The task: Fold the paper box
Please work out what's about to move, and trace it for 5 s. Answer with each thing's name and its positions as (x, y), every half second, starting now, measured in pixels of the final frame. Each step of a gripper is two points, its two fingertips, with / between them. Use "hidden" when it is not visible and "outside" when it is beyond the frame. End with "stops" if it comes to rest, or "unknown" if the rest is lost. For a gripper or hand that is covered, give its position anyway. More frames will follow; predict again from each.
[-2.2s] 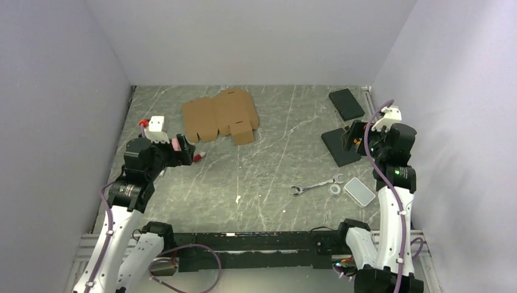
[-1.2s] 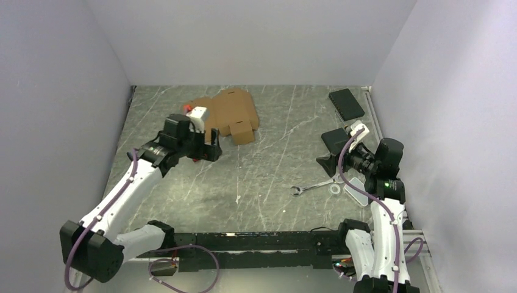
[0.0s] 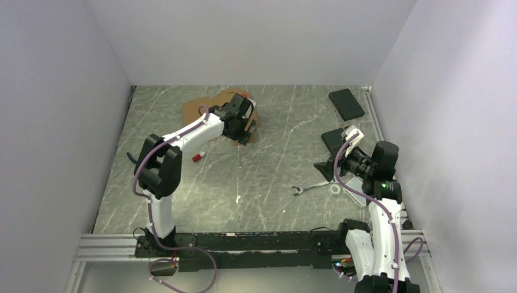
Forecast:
brown cardboard box blank: (222, 115) (222, 115) (223, 115) (224, 114) (227, 111) (234, 112) (247, 137) (259, 148) (270, 142) (277, 143) (284, 142)
robot's left gripper: (225, 133)/(243, 142) (215, 144)/(227, 137) (228, 138)/(234, 131) (233, 133)/(236, 128) (237, 122)/(237, 122) (250, 108)/(250, 108) (257, 127)/(257, 127) (263, 131)/(263, 131) (269, 128)/(269, 128) (277, 131)/(277, 131) (259, 130)/(264, 116)
robot's right gripper: (315, 163)/(331, 148) (313, 164)/(329, 148) (313, 165)/(329, 149) (313, 165)/(329, 149) (313, 165)/(329, 149) (313, 165)/(329, 148) (308, 172)/(320, 150) (304, 166)/(312, 143) (296, 141)/(308, 122) (298, 131)/(301, 127) (302, 132)/(302, 132)

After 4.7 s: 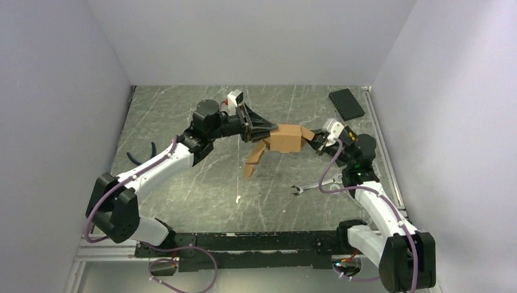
brown cardboard box blank: (278, 142) (289, 141) (283, 137) (282, 131) (278, 133) (272, 140) (263, 138) (251, 133) (247, 152) (251, 150) (252, 152)
robot's left gripper: (276, 131)/(277, 126) (222, 126)/(233, 125) (218, 165)/(230, 173) (222, 150)/(238, 162) (214, 129)/(228, 137) (221, 125)/(227, 138) (231, 135)/(231, 135) (228, 133)/(228, 133) (221, 145)/(221, 145) (228, 141)/(228, 141) (227, 144)/(227, 144)
robot's right gripper: (299, 131)/(299, 131) (310, 127)/(311, 127) (315, 127)/(315, 127) (313, 130)/(313, 130) (312, 135)/(312, 134) (310, 138)/(310, 138) (308, 137)/(308, 137) (305, 143)/(312, 132) (297, 153)/(305, 137) (284, 158)/(292, 143) (289, 135)/(299, 122)

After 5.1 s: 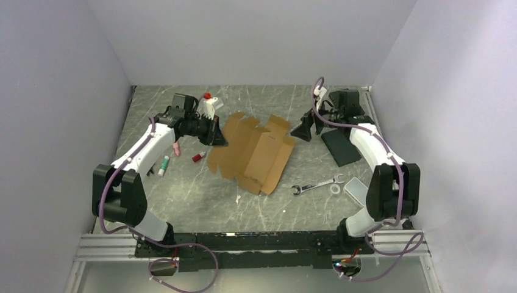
robot's left gripper: (227, 144)/(227, 144) (229, 143)/(229, 143) (229, 142)/(229, 142) (229, 142)/(229, 142) (230, 143)/(230, 143) (230, 144)/(230, 144) (230, 142)/(230, 142) (234, 141)/(234, 141) (235, 142)/(235, 142) (236, 143)/(236, 143) (238, 145)/(238, 145)
robot's right gripper: (290, 133)/(300, 120) (279, 173)/(279, 153) (284, 192)/(279, 172) (287, 190)/(280, 171) (284, 167)/(287, 148) (294, 137)/(305, 132) (286, 146)/(289, 145) (286, 142)/(286, 142) (282, 144)/(285, 144) (277, 147)/(280, 146) (276, 150)/(279, 148)

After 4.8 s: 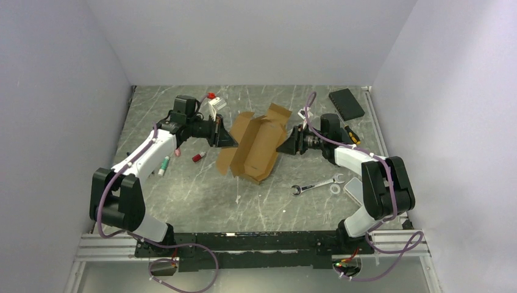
brown cardboard box blank: (254, 144) (254, 144) (254, 144) (254, 144) (255, 145) (256, 144) (259, 147) (262, 151) (259, 144) (258, 151) (259, 154)
robot's left gripper: (238, 145)/(238, 145) (239, 145)/(239, 145) (239, 146)/(239, 146) (239, 146)/(239, 146) (239, 146)/(239, 146) (241, 147)/(241, 147) (241, 147)/(241, 147) (241, 149)/(241, 149) (244, 132)/(244, 132) (246, 138)/(246, 138) (246, 140)/(246, 140)
robot's right gripper: (276, 149)/(280, 148) (275, 150)/(279, 148) (275, 150)/(277, 149) (276, 149)/(278, 147) (277, 153)/(278, 152) (277, 154)/(279, 151) (282, 153)/(286, 146) (297, 150)/(301, 140) (304, 139)/(312, 127) (289, 139)/(298, 124) (288, 134)/(296, 124)

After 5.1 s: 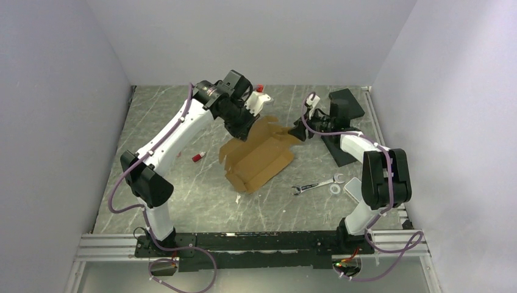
brown cardboard box blank: (259, 155) (255, 145) (257, 149) (258, 154) (259, 158) (259, 162) stops
robot's left gripper: (246, 140)/(246, 140) (244, 133)/(244, 133) (250, 138)/(250, 138) (261, 148)/(261, 148) (269, 160)/(269, 160) (270, 163)/(270, 163) stops
robot's right gripper: (288, 131)/(294, 124) (291, 125)/(291, 124) (293, 130)/(293, 130) (295, 139)/(295, 139) (294, 146)/(294, 146) (293, 151)/(293, 150) (293, 154)/(294, 153) (296, 141)/(298, 140) (293, 148)/(295, 147) (283, 149)/(288, 146) (281, 151)/(286, 146)

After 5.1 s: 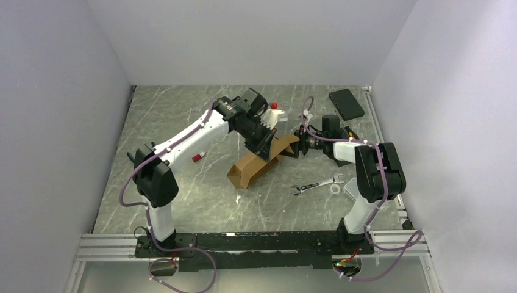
brown cardboard box blank: (260, 162) (257, 159) (255, 156) (255, 154) (253, 153) (257, 151) (262, 149) (260, 153) (261, 153) (262, 157) (263, 159)
robot's left gripper: (269, 161)/(269, 161) (265, 157)/(265, 157) (260, 155)/(260, 155) (261, 154)/(261, 154) (258, 148)/(258, 148) (244, 135)/(248, 136) (212, 131)/(229, 140) (206, 137)/(224, 147) stops
robot's right gripper: (280, 152)/(284, 147) (275, 148)/(279, 144) (271, 143)/(276, 138) (268, 141)/(271, 136) (269, 136)/(269, 136) (273, 137)/(273, 137) (284, 146)/(284, 146) (285, 151)/(287, 149) (285, 152)/(289, 149) (287, 153)/(287, 153) (286, 156)/(290, 151)

